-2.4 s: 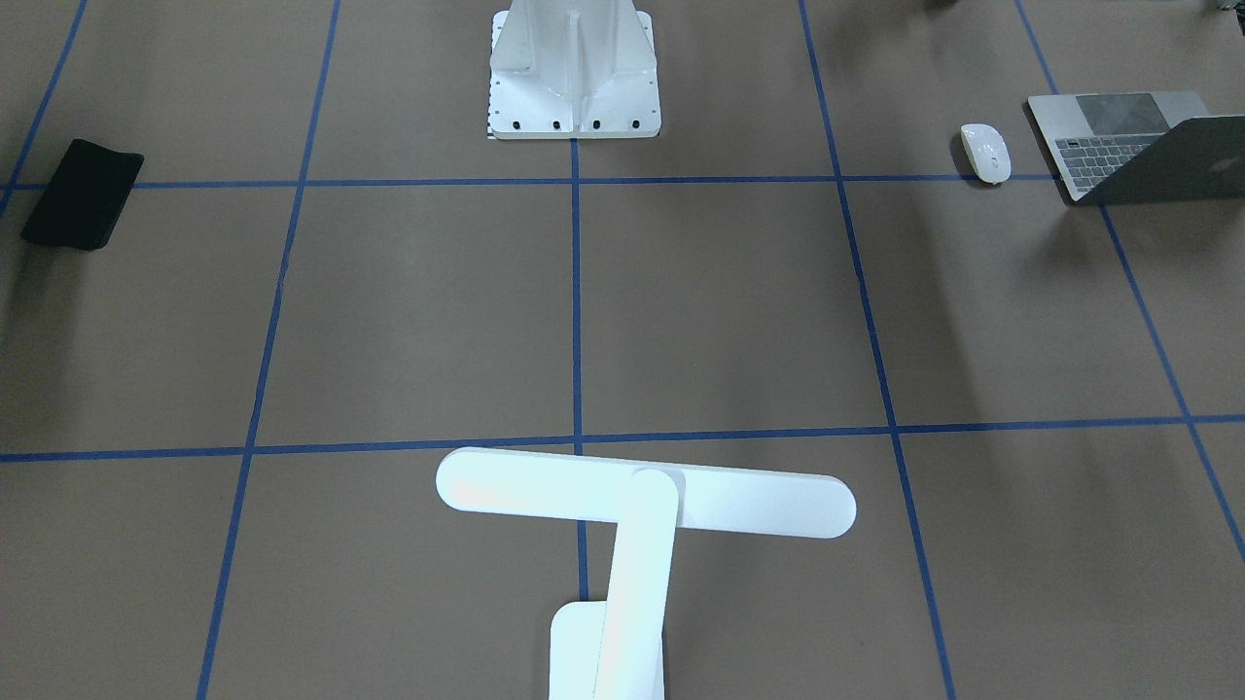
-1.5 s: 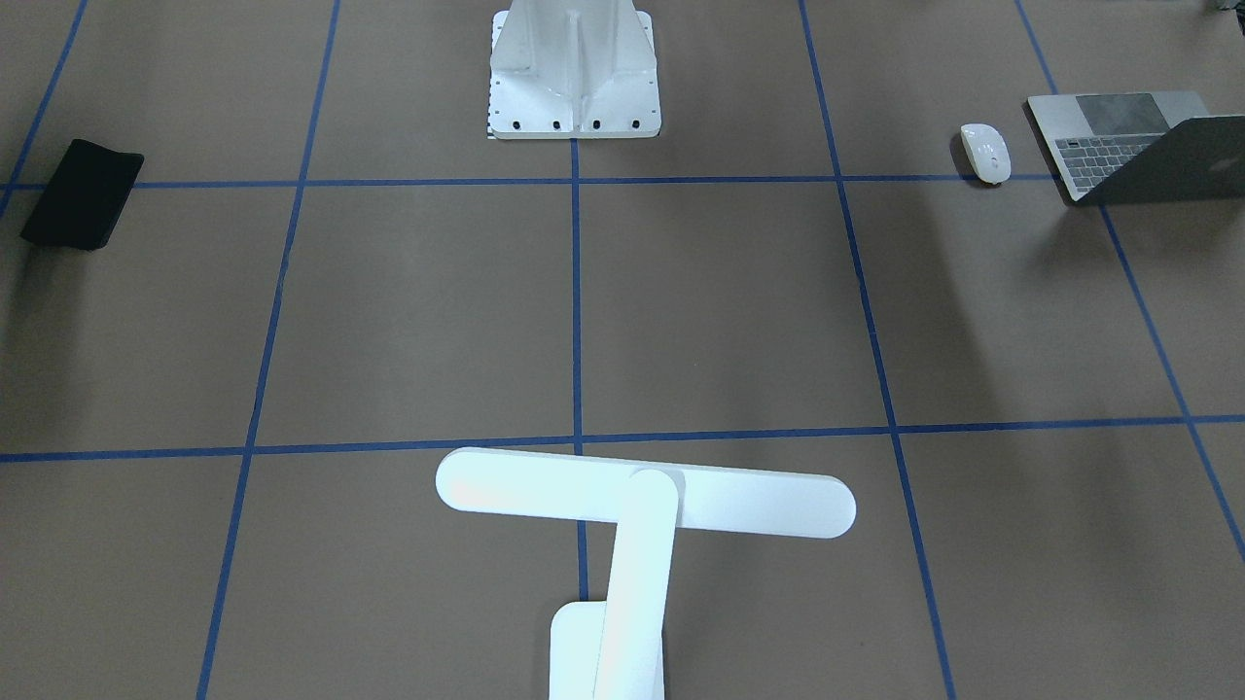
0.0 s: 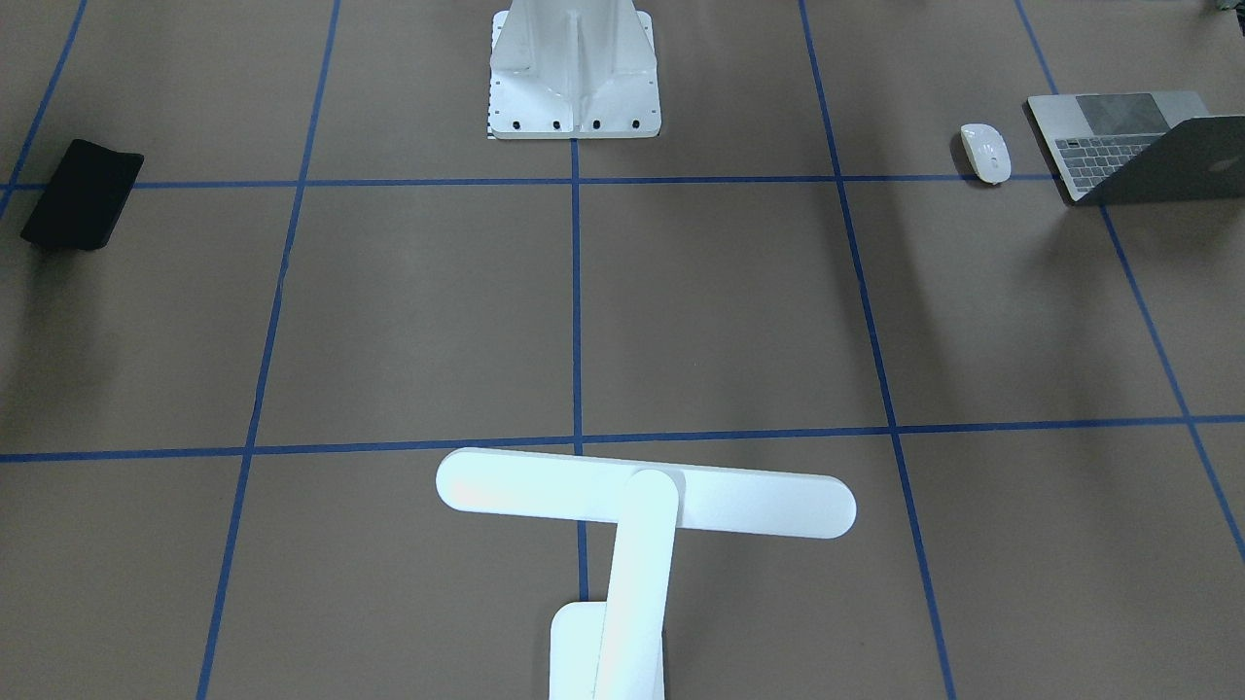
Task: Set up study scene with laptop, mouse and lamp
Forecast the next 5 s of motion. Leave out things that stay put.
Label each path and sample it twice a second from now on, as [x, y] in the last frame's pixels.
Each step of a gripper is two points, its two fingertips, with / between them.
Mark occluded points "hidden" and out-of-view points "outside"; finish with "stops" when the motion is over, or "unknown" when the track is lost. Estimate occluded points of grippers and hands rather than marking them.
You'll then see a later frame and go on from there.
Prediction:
grey laptop: [1148, 150] [1148, 150] [1148, 150] [1148, 150] [1155, 159] [1162, 167] [1168, 181] [1172, 206] [1176, 231] [1101, 272] [1015, 315]
robot's left gripper: outside outside outside outside outside outside outside outside outside outside [1125, 299]/[1127, 305]

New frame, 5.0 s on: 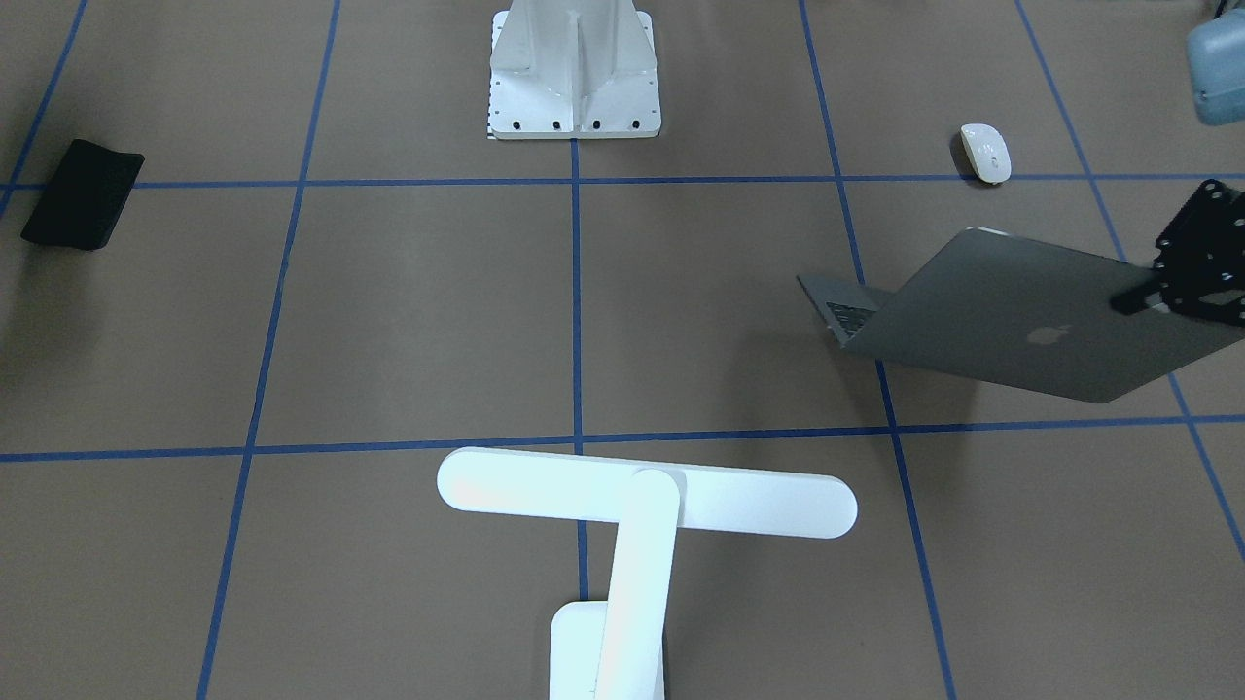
grey laptop: [1015, 315] [907, 335] [798, 355] [723, 381] [674, 411] [657, 445] [642, 481] [634, 498] stops
robot's left gripper: [1125, 299]/[1127, 305] [978, 337]/[978, 343] [838, 362]/[839, 367] [733, 396]/[733, 401] [690, 446]/[690, 451] [659, 490]/[659, 495] [659, 514]/[660, 518] [661, 511]/[662, 525] [704, 428]/[709, 489] [774, 358]/[768, 411] [914, 332]/[899, 376]

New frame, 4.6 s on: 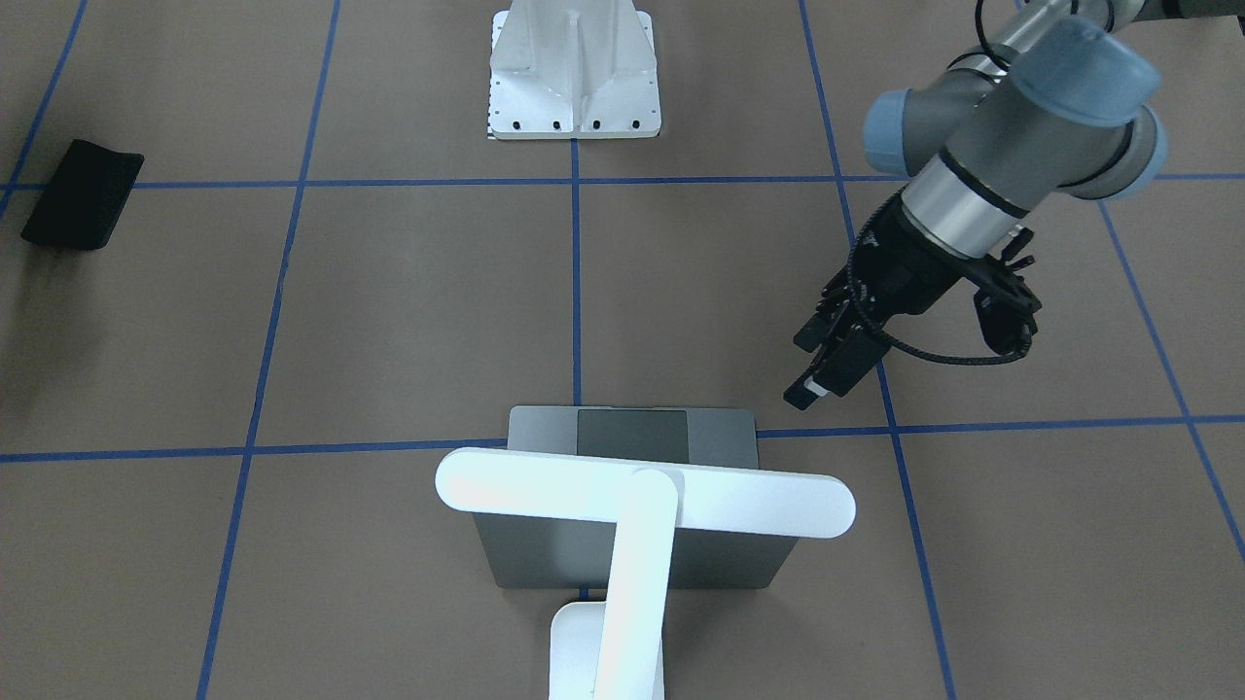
black mouse pad: [82, 194] [82, 194] [82, 194] [82, 194] [82, 194] [82, 194] [82, 194] [82, 194] [83, 197] [88, 202] [90, 219]
robot's left gripper: [797, 352]/[789, 404] [935, 328]/[918, 369] [984, 303]/[958, 327] [983, 289]/[954, 307] [983, 282]/[954, 299] [982, 278]/[953, 294] [982, 277]/[952, 293] [982, 277]/[952, 293] [982, 277]/[952, 293] [983, 276]/[953, 292] [1019, 277]/[989, 288]
robot's right gripper: outside outside [51, 236]/outside [85, 218]/[25, 221] [79, 210]/[18, 211] [76, 205]/[14, 207] [79, 205]/[18, 206] [84, 204]/[25, 205] [75, 206]/[44, 206] [62, 209]/[60, 209] [59, 217]/[57, 217]

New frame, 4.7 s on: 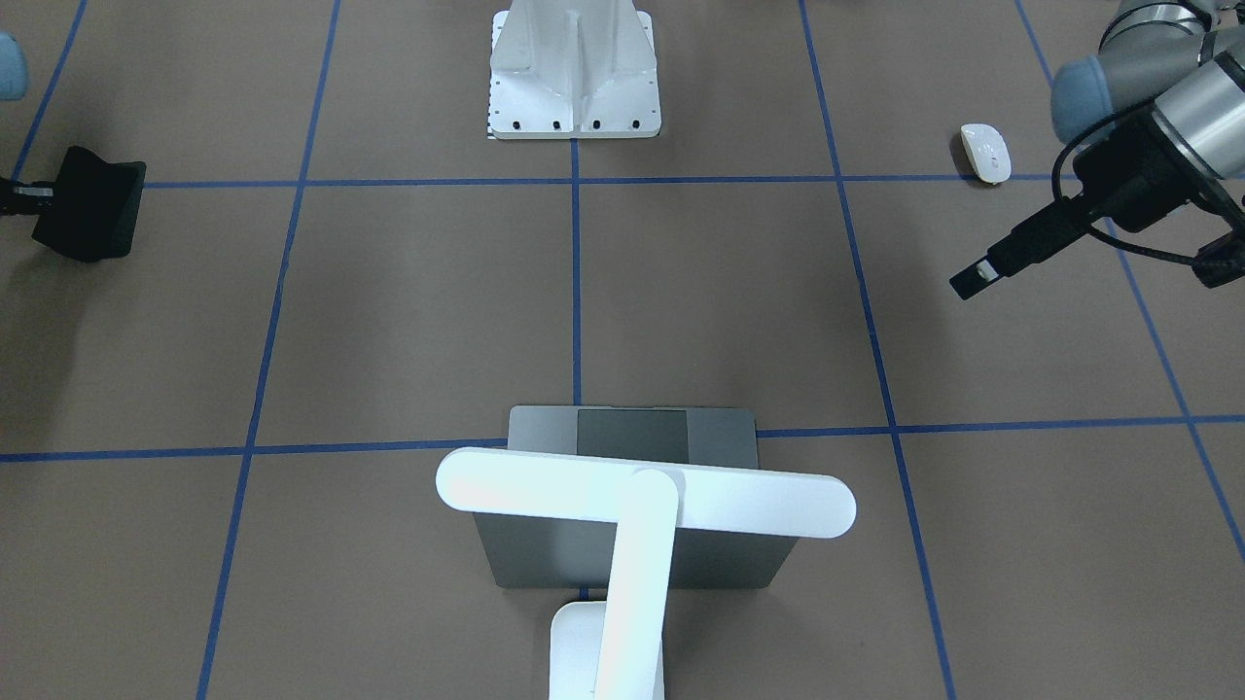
black mouse pad: [90, 204] [90, 232] [93, 280] [142, 314] [225, 329] [308, 344] [333, 363] [349, 382] [365, 403] [386, 427] [407, 451]
robot's left gripper: [990, 275]/[960, 290] [1059, 284]/[1028, 292] [1169, 312]/[1139, 320] outside outside outside/[1237, 327] outside/[1238, 316] outside/[1241, 315] outside/[1242, 315] outside/[1243, 316] outside/[1233, 285]
robot's right gripper: [61, 211]/[60, 212] [62, 232]/[60, 232] [67, 274]/[66, 275] [87, 302]/[86, 303] [169, 320]/[168, 320] [282, 328]/[280, 328] [361, 355]/[359, 355] [362, 374]/[360, 374] [361, 387]/[330, 385] [390, 383]/[296, 376] [295, 345]/[203, 344]

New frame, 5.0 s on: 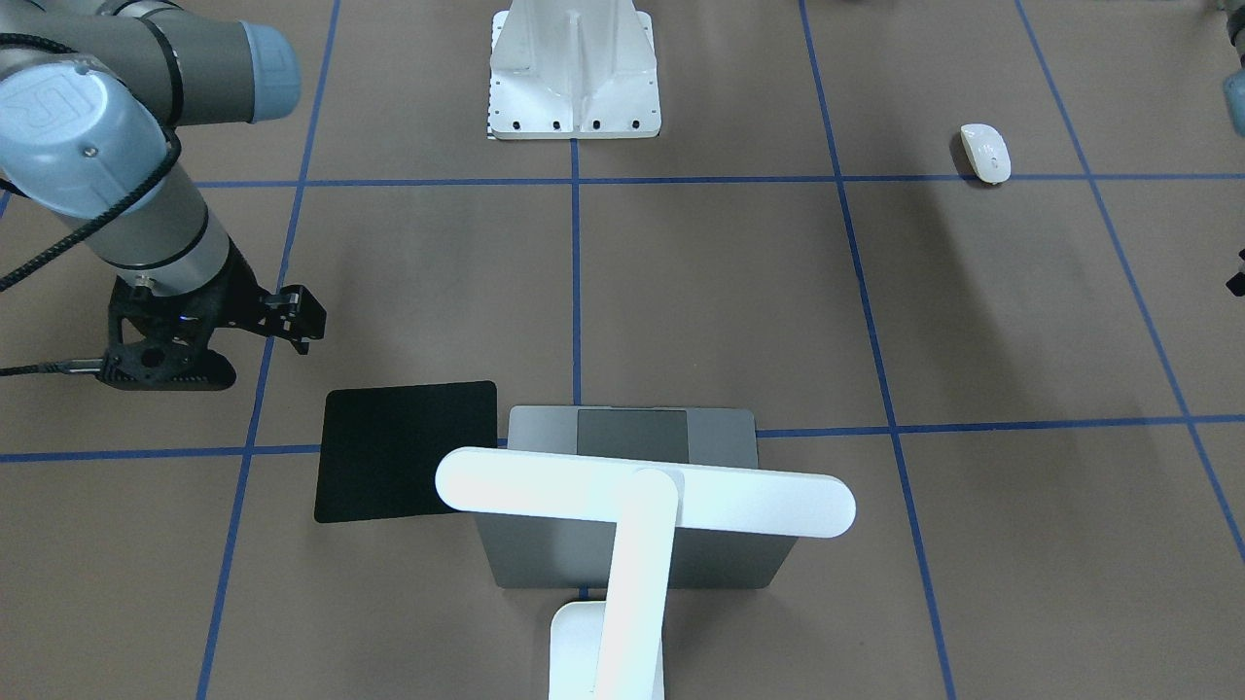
robot's left gripper: outside/[1233, 285] outside/[1202, 236] [1188, 198]/[1146, 210] [1121, 199]/[1075, 208] [1075, 195]/[1025, 203] [1055, 186]/[1005, 191] [1036, 177]/[985, 182] [1025, 170]/[973, 174] [1022, 164]/[969, 166] stops
robot's right gripper: [295, 345]/[203, 344] [226, 309]/[134, 311] [153, 266]/[60, 272] [104, 248]/[9, 260] [72, 242]/outside stops

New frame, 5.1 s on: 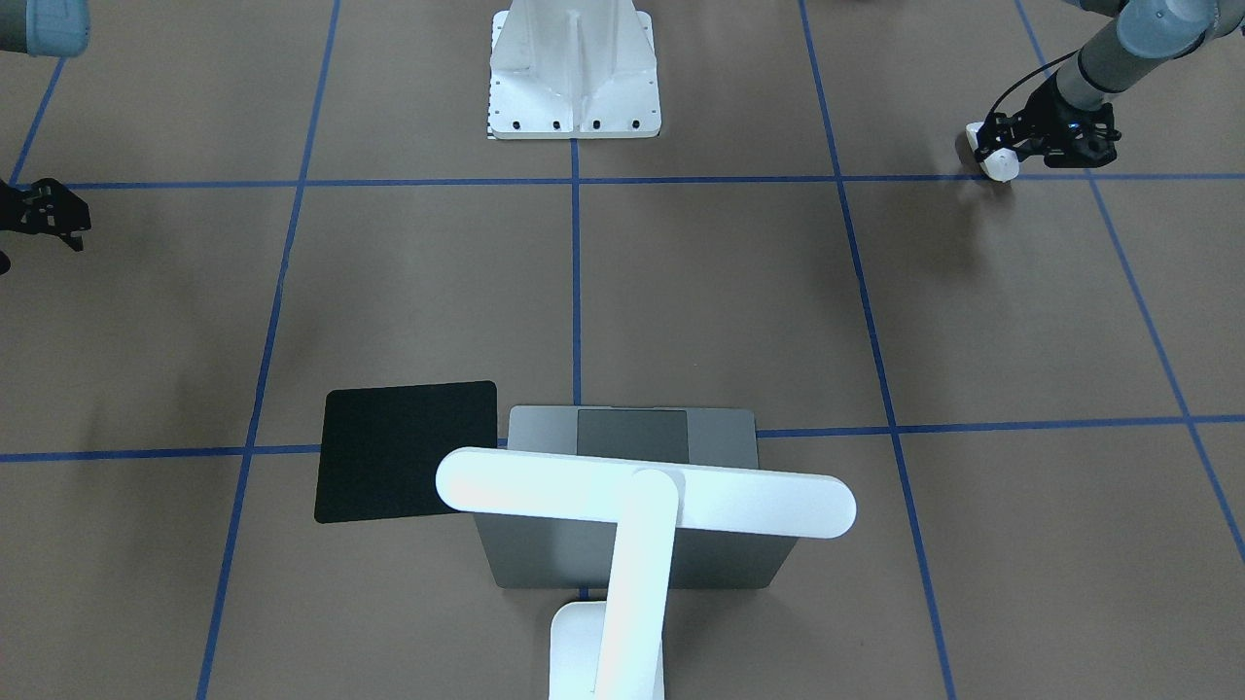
white computer mouse: [992, 152] [991, 152] [966, 163] [902, 192] [838, 222] [757, 252] [669, 283] [554, 319] [476, 365] [451, 409] [447, 451]
robot's left gripper: [1014, 160]/[977, 160] [1011, 161]/[978, 161] [1001, 161]/[968, 160] [948, 182]/[917, 177] [867, 232]/[836, 225] [786, 262]/[751, 255] [699, 287]/[658, 282] [580, 325]/[534, 321] [491, 373]/[441, 372] [471, 414]/[421, 415] [464, 407]/[383, 406]

